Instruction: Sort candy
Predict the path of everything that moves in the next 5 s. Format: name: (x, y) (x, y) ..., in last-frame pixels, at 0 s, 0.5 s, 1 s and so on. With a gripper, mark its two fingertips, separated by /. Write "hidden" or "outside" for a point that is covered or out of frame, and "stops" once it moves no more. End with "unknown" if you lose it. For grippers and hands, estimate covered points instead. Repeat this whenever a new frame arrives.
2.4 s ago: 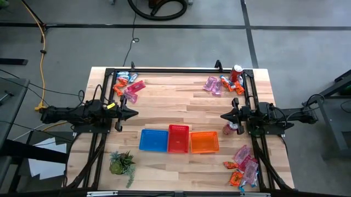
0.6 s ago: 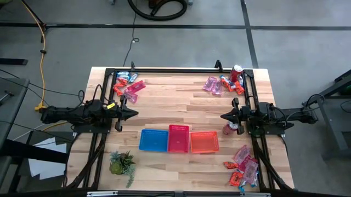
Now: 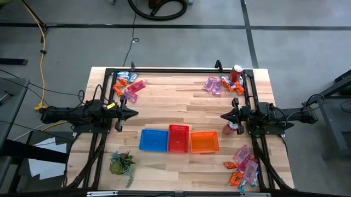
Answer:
light pink candy packet: (217, 88) (217, 88) (217, 88) (217, 88) (217, 88) (217, 88) (213, 92) (203, 104) (188, 133) (176, 141) hidden
robot's right gripper: (220, 117)/(220, 117) (220, 117)/(220, 117) (220, 117)/(220, 117) (253, 76)/(253, 76) (213, 87)/(215, 87) (214, 88)/(221, 88) (219, 93)/(221, 92) (206, 98)/(206, 98) (191, 136)/(191, 136) (179, 138)/(179, 138) (178, 138)/(178, 138)

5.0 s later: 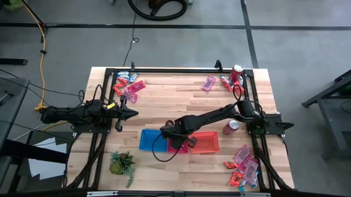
pink candy packet: (130, 96) (130, 96) (130, 96) (130, 96) (130, 96) (130, 96) hidden (130, 96) (129, 95) (136, 100) (154, 115)
robot's left gripper: (138, 114)/(138, 114) (138, 114)/(138, 114) (138, 114)/(138, 114) (138, 114)/(138, 114) (136, 111)/(136, 111) (139, 100)/(140, 101) (134, 94)/(139, 99) (132, 92)/(134, 99) (133, 93)/(133, 99) (133, 98)/(133, 98) (155, 103)/(155, 103)
robot's right gripper: (178, 138)/(178, 138) (185, 137)/(180, 133) (188, 110)/(189, 104) (200, 101)/(201, 97) (218, 100)/(218, 100) (217, 113)/(217, 113) (219, 110)/(219, 110) (213, 111)/(213, 111) stops

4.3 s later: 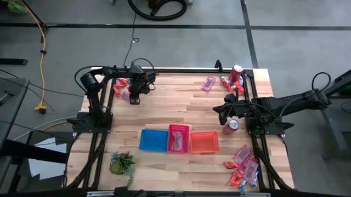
pink candy packet: (128, 95) (147, 109) (165, 124) (178, 137) (178, 140) stops
pink candy packet: (242, 154) (242, 154) (242, 154) (242, 154) (242, 154) (242, 154) (242, 154) (242, 154) (241, 155) (241, 155) (234, 156)
robot's left gripper: (132, 96)/(132, 98) (147, 94)/(147, 94) (169, 122)/(169, 122) (179, 137)/(179, 137) (175, 142)/(175, 142) (177, 133)/(174, 139) (165, 107)/(165, 114) (153, 103)/(153, 110) (152, 103)/(152, 110) (152, 102)/(153, 109) (150, 98)/(151, 106)
robot's right gripper: (213, 109)/(213, 109) (213, 109)/(213, 109) (213, 109)/(213, 109) (213, 111)/(213, 111) (213, 112)/(213, 112) (212, 113)/(213, 110) (220, 148)/(220, 145) (232, 158)/(238, 157) (239, 152)/(245, 153) (239, 153)/(243, 153) (235, 153)/(235, 153)

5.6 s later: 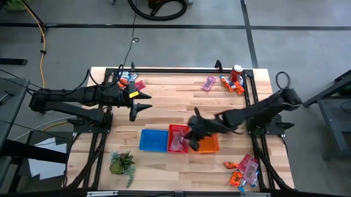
dark pink candy packet: (136, 87) (136, 87) (136, 87) hidden (136, 87) (136, 87) (137, 88) (152, 107) (167, 125) (179, 140) (178, 140)
robot's left gripper: (151, 98)/(152, 105) (151, 98)/(152, 105) (151, 100)/(152, 107) (146, 85)/(150, 90) (132, 83)/(136, 87) (134, 86)/(139, 90) (138, 88)/(138, 88) (158, 90)/(158, 90) (171, 129)/(171, 129) (179, 136)/(179, 136) (178, 139)/(178, 140)
robot's right gripper: (184, 137)/(184, 137) (178, 140)/(178, 139) (178, 141)/(181, 136) (193, 110)/(197, 106) (194, 110)/(198, 106) (193, 112)/(197, 108) (193, 116)/(198, 111) (193, 115)/(197, 111) (195, 111)/(198, 106) stops

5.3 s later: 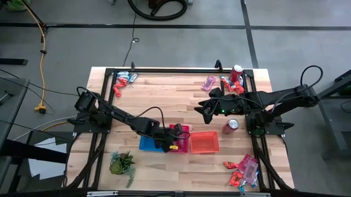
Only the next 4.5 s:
light pink candy packet: (208, 83) (208, 83) (208, 83) (208, 83) (208, 83) (208, 83) (203, 93) (196, 105) (190, 124) (180, 134)
robot's left gripper: (179, 139)/(177, 140) (179, 121)/(176, 126) (160, 83)/(162, 88) (153, 84)/(155, 88) (146, 69)/(150, 72) (144, 65)/(148, 69) (146, 67)/(149, 71) (150, 72)/(153, 76) (155, 82)/(157, 84) (156, 82)/(158, 84)
robot's right gripper: (195, 108)/(199, 104) (196, 107)/(199, 103) (200, 101)/(204, 97) (208, 87)/(214, 87) (206, 78)/(212, 79) (206, 84)/(212, 85) (207, 80)/(207, 80) (192, 91)/(192, 91) (191, 133)/(191, 133) (181, 137)/(181, 136)

